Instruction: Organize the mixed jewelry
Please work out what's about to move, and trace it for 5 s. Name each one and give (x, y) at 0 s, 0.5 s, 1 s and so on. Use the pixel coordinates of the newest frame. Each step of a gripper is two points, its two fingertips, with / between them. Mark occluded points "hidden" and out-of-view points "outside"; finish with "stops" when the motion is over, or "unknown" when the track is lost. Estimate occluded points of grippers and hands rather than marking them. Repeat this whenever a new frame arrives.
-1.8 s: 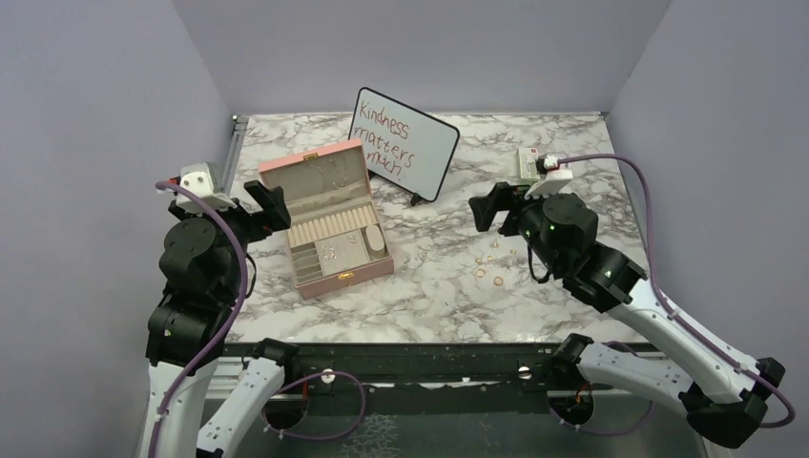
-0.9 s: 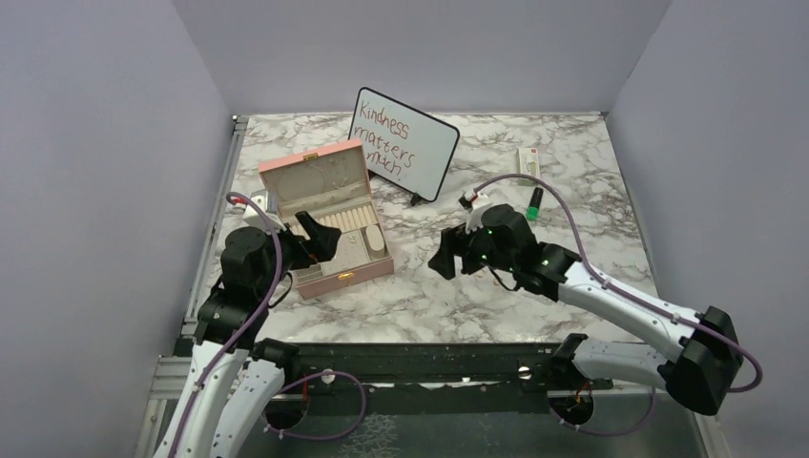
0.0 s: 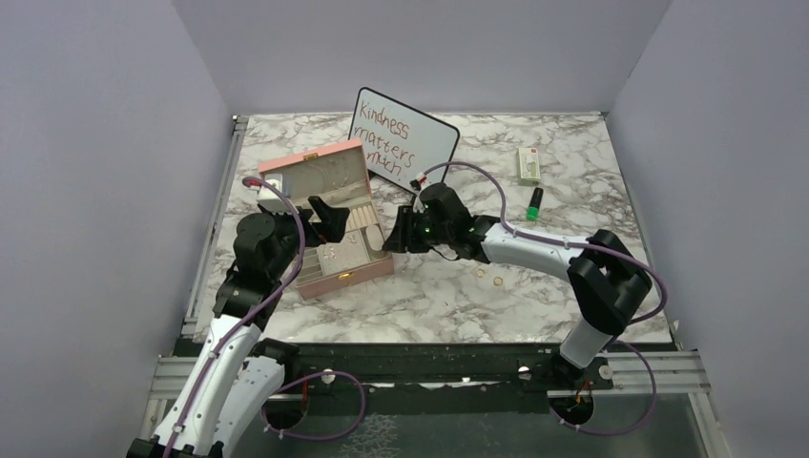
pink jewelry box: (326, 219) (328, 219) (342, 220) (359, 221) (368, 220) (375, 219) stops
robot's left gripper: (313, 209)/(347, 208) (314, 208)/(347, 207) (315, 214)/(348, 211) (306, 261)/(335, 241) (327, 249)/(350, 233) (329, 236)/(353, 221) (312, 228)/(345, 217) (333, 219)/(364, 221) (359, 224)/(377, 227) stops
robot's right gripper: (383, 249)/(393, 248) (388, 250)/(391, 250) (409, 243)/(411, 243) (424, 248)/(426, 248) (432, 252)/(434, 252) (433, 255)/(442, 256) (453, 243)/(472, 247) (481, 253)/(494, 257) (480, 256)/(488, 258) stops

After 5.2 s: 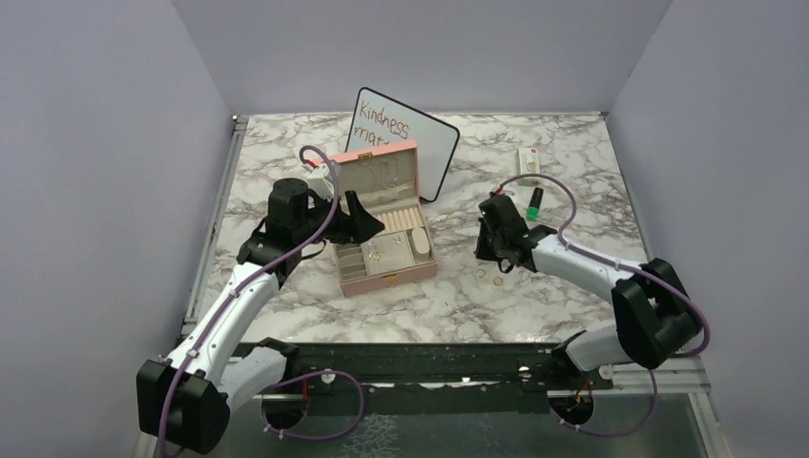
small gold earring: (475, 254) (441, 218) (431, 214) stops
robot's left gripper: (364, 223)/(384, 225) (384, 219)/(404, 213) (417, 223)/(427, 208) (429, 214)/(431, 201) (430, 213)/(430, 203) (429, 210)/(428, 205) (430, 212)/(429, 207) stops
robot's right gripper: (479, 251)/(479, 251) (449, 215)/(449, 215) (436, 211)/(436, 211) stops

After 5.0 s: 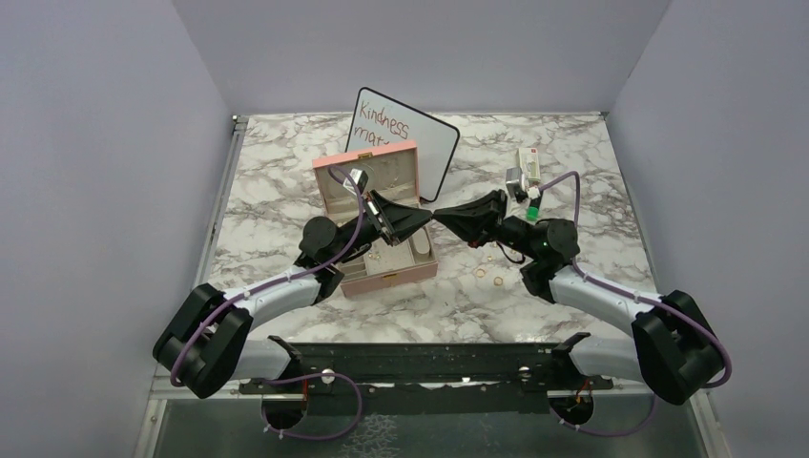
small gold earring: (432, 213) (418, 206) hidden hidden hidden hidden hidden hidden hidden hidden (379, 242)
robot's left gripper: (432, 212)/(432, 211) (415, 204)/(415, 203) (391, 212)/(392, 211) (381, 248)/(382, 247) (377, 238)/(379, 238) (378, 238)/(379, 238) (379, 240)/(380, 239) (379, 240)/(380, 240) (380, 240)/(381, 240) (379, 240)/(388, 239) (374, 231)/(392, 228)
robot's right gripper: (434, 213)/(434, 213) (435, 226)/(441, 208) (442, 240)/(451, 231) (439, 276)/(447, 278) (438, 274)/(445, 275) (440, 278)/(447, 279) (440, 276)/(446, 277) (440, 276)/(446, 277) (440, 276)/(446, 277) (440, 276)/(446, 277) (442, 253)/(450, 253)

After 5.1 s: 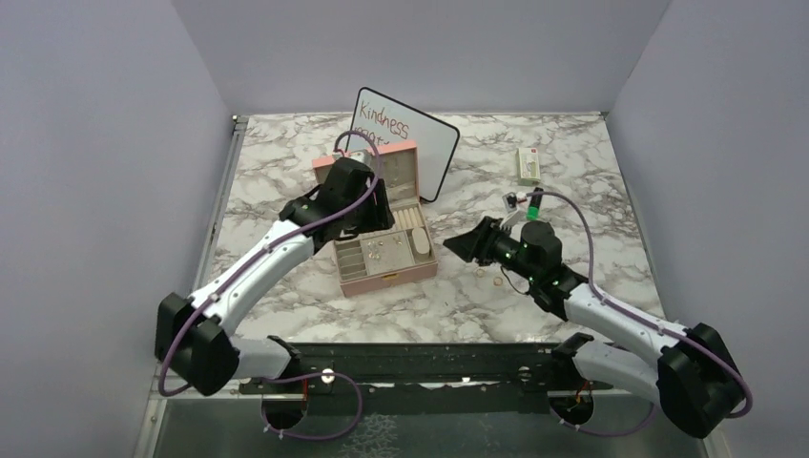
small gold earring: hidden (490, 258) (490, 258) (490, 258) (489, 257) (481, 251) (470, 242) (443, 228) (427, 228) stops
robot's left gripper: (371, 223)/(393, 220) (361, 222)/(393, 219) (379, 216)/(409, 219) (384, 218)/(413, 221) (386, 220)/(414, 223) (388, 221)/(415, 224) (394, 225)/(420, 224) (410, 224)/(430, 220) (411, 223)/(427, 220) (422, 224)/(430, 221) (426, 228)/(430, 226)
robot's right gripper: (446, 240)/(456, 241) (472, 230)/(497, 235) (483, 246)/(492, 247) (484, 250)/(493, 251) (488, 250)/(490, 250) (490, 251)/(490, 251) (473, 237)/(473, 237) (446, 227)/(446, 227) (432, 228)/(432, 228) (430, 223)/(430, 223) (429, 220)/(429, 220)

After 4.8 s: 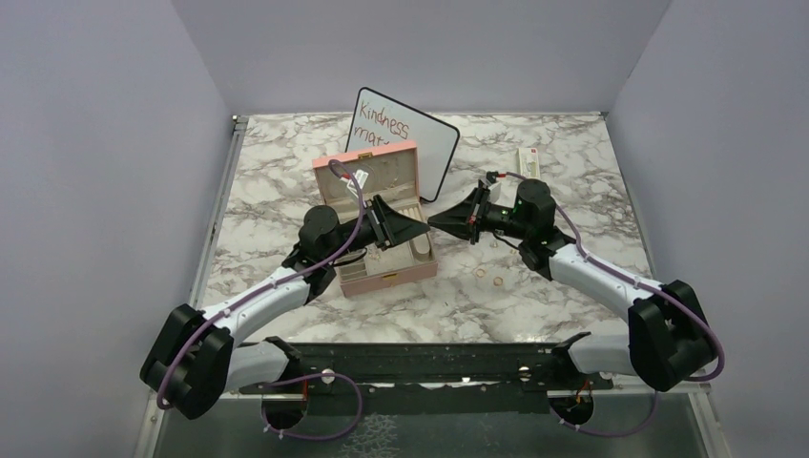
small gold earring: (426, 224) (426, 224) (427, 225) (428, 226) (428, 229) (421, 234) (398, 245) hidden hidden hidden hidden
robot's left gripper: (425, 227)/(429, 225) (427, 227)/(430, 226) (428, 226)/(429, 226) (428, 227)/(429, 226) (428, 226)/(429, 226) (419, 231)/(419, 231) (396, 243)/(396, 243) (385, 239)/(385, 239) stops
robot's right gripper: (430, 221)/(430, 221) (429, 220)/(429, 220) (429, 221)/(429, 221) (430, 220)/(430, 220) (430, 218)/(430, 221) (436, 215)/(439, 228) (451, 243)/(459, 255) (455, 251)/(464, 261) stops

